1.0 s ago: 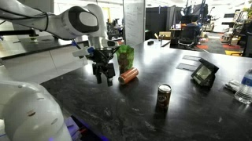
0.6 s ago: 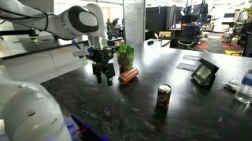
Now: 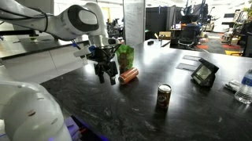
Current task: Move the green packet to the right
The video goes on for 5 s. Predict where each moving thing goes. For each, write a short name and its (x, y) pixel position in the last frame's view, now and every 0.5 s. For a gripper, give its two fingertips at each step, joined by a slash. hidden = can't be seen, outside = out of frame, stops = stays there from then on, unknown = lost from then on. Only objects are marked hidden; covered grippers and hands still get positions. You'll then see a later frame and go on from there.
green packet: (126, 59) (126, 59) (126, 59) (126, 59) (126, 59) (126, 59) (125, 59) (126, 59) (127, 58) (128, 54) (139, 43)
gripper: (114, 84)/(103, 83) (129, 75)/(117, 74) (133, 65)/(119, 66) (134, 54)/(120, 60) (137, 44)/(126, 52) (132, 42)/(124, 50) (131, 45)/(125, 53) (131, 51)/(128, 55) (131, 53)/(130, 54) (131, 49)/(131, 49) (140, 33)/(140, 33)

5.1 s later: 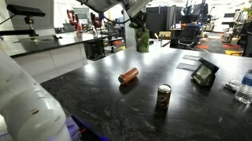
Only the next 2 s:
green packet: (142, 40) (149, 50) (149, 70) (148, 75) (148, 75)
gripper: (144, 31)/(144, 31) (151, 40)/(150, 40) (148, 63)/(148, 63) (149, 70)/(145, 70) (149, 58)/(138, 60)

